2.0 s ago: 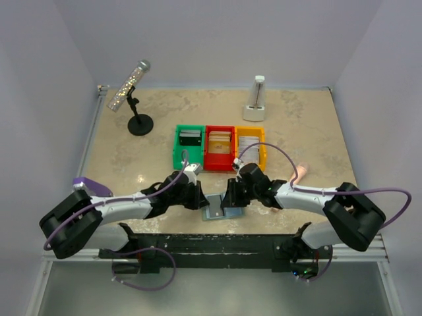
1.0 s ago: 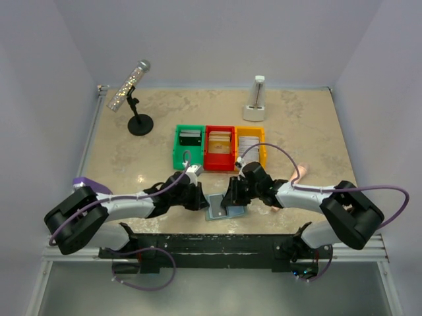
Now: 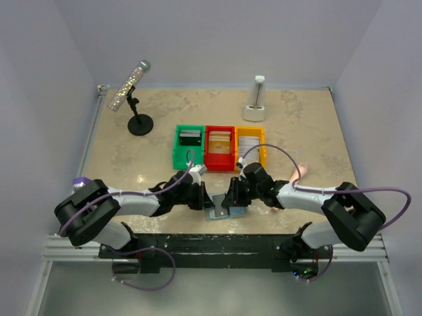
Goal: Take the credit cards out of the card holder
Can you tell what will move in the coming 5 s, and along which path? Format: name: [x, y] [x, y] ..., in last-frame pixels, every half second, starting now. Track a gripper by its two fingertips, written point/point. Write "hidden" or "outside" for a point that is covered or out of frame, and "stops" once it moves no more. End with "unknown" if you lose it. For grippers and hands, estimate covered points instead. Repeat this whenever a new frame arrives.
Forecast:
robot's right gripper: [222, 204]/[226, 205] [224, 205]/[228, 205] [226, 204]/[229, 205] [227, 204]/[230, 204] [228, 203]/[230, 204] [227, 201]/[230, 202] [226, 202]/[228, 203] [228, 201]/[228, 201] stops

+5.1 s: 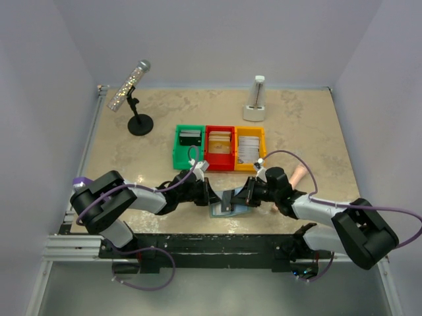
black credit card: [228, 201] [228, 201] [228, 201] [229, 201] [232, 201] [235, 202] [237, 199] [239, 194] [239, 186] [233, 198] [227, 219]
robot's left gripper: [219, 200]/[219, 200] [219, 200]/[219, 200] [220, 200]/[220, 200] [221, 200]/[221, 200] [220, 200]/[220, 200] [220, 200]/[220, 200] [219, 200]/[219, 200] [211, 200]/[220, 202] [200, 187]/[212, 191] [200, 188]/[207, 203] [209, 202]/[209, 217]
robot's right gripper: [230, 201]/[231, 201] [228, 201]/[230, 202] [227, 202]/[230, 203] [228, 203]/[229, 203] [231, 204]/[231, 204] [235, 205]/[235, 205] [237, 202]/[237, 202] [241, 197]/[241, 197] [243, 187]/[243, 187] [233, 205]/[233, 205] [231, 222]/[231, 222]

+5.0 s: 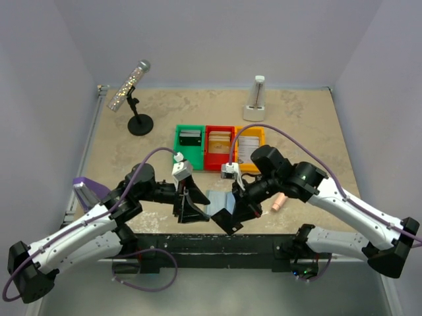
black credit card: [227, 221] [226, 221] [224, 218] [222, 211] [215, 189] [210, 183] [209, 182] [209, 183] [212, 185] [215, 190] [219, 194]
robot's left gripper: [210, 202]/[209, 217] [214, 209]/[213, 216] [215, 216]/[215, 216] [213, 209]/[213, 209] [206, 190]/[206, 190] [200, 186]/[200, 186] [199, 183]/[199, 183] [200, 185]/[200, 185] [200, 183]/[200, 188] [173, 151]/[185, 158] [198, 169]/[201, 182]
robot's right gripper: [231, 222]/[231, 222] [229, 222]/[229, 222] [228, 221]/[228, 221] [232, 214]/[233, 207] [229, 190]/[232, 185] [226, 183]/[226, 178] [222, 187]/[222, 183] [220, 185]/[220, 183] [222, 187]/[222, 187] [229, 181]/[229, 181] [231, 193]/[231, 193]

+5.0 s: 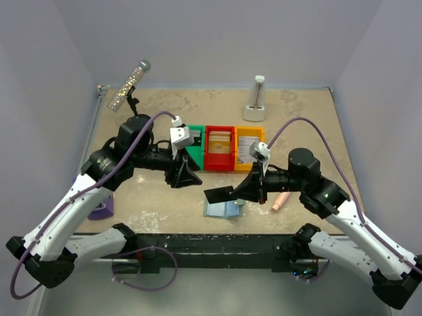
black credit card: [220, 194] [218, 200] [216, 201] [216, 201] [216, 201] [216, 201] [216, 201] [216, 200] [216, 198] [205, 182] [193, 157]
robot's left gripper: [200, 169]/[202, 181] [215, 191]/[214, 198] [215, 191]/[214, 195] [215, 192]/[214, 195] [214, 194]/[213, 198] [215, 194]/[214, 198] [215, 195]/[215, 197] [216, 193]/[215, 196] [215, 194]/[215, 194] [203, 179]/[203, 179] [194, 157]/[194, 157]
robot's right gripper: [231, 194]/[231, 194] [228, 198]/[228, 198] [227, 200]/[227, 200] [227, 200]/[227, 200] [227, 200]/[227, 200] [226, 200]/[226, 200] [226, 200]/[226, 200] [226, 200]/[226, 200] [226, 205]/[226, 195] [237, 206]/[239, 194] [241, 210]/[244, 198]

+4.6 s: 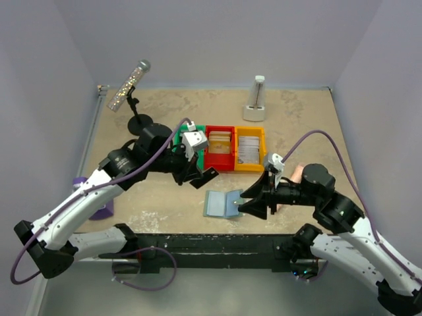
black credit card: [204, 178] [191, 151] [190, 143] stops
robot's left gripper: [203, 175]/[203, 175] [191, 151]/[191, 151] [191, 135]/[191, 135] [191, 136]/[191, 136] [191, 135]/[191, 135] [192, 139]/[192, 139] [191, 141]/[191, 141] [192, 141]/[192, 141] [193, 140]/[193, 140] [192, 142]/[192, 142] [191, 145]/[191, 145]
robot's right gripper: [238, 207]/[240, 195] [241, 210]/[244, 199] [244, 218]/[245, 208] [242, 218]/[243, 210] [239, 217]/[241, 209] [237, 216]/[239, 209] [236, 215]/[238, 208] stops

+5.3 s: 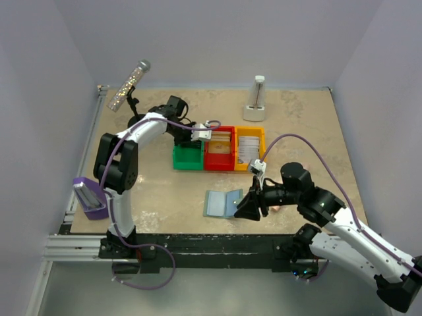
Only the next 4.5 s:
robot's left gripper: [192, 144]/[192, 144] [192, 144]/[192, 144] [191, 141]/[191, 143] [190, 137]/[190, 139] [190, 134]/[190, 136] [189, 127]/[189, 129] [183, 107]/[196, 127] [175, 144]/[196, 152] [189, 195]/[207, 198] [199, 198]/[210, 198]
robot's right gripper: [234, 214]/[237, 207] [234, 214]/[236, 207] [233, 214]/[236, 207] [233, 215]/[235, 208] [233, 215]/[235, 208] [232, 214]/[234, 207] [234, 209]/[239, 200] [238, 201]/[253, 195] [234, 208]/[240, 205] [239, 204]/[256, 199]

